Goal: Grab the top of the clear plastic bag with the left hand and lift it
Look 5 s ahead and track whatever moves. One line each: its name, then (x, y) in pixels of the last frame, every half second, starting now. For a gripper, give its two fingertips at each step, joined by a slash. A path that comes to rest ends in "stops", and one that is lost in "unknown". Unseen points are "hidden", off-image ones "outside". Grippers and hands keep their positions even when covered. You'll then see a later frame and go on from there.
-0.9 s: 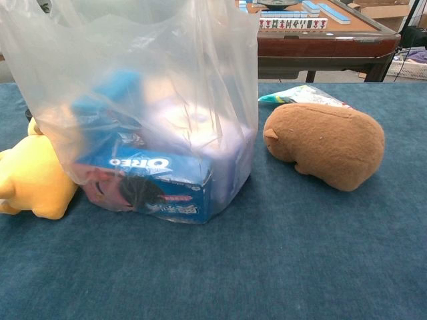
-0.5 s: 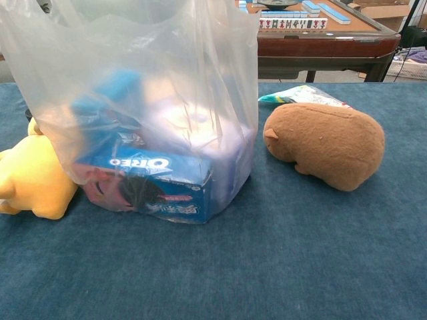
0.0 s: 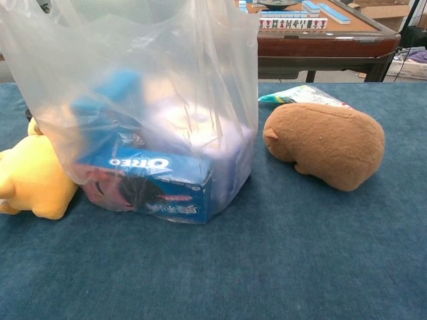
clear plastic bag of snack boxes: (144, 102) (144, 102) (144, 102) (145, 103) (149, 105) (153, 109) (160, 112) (167, 112) (172, 112) (174, 114) (172, 117)
yellow plush toy: (40, 164) (40, 164) (40, 164) (40, 164) (40, 164) (40, 164) (40, 164) (40, 164) (43, 164) (50, 163) (53, 162)
black robot gripper: outside outside outside outside (140, 35)/(156, 17) (162, 33)/(176, 12) (194, 22)/(205, 4) outside outside outside outside

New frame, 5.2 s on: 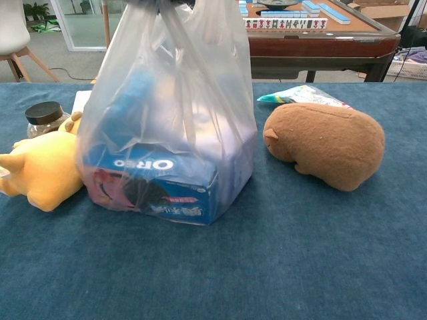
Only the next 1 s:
clear plastic bag of snack boxes: (171, 117) (188, 128) (171, 103)

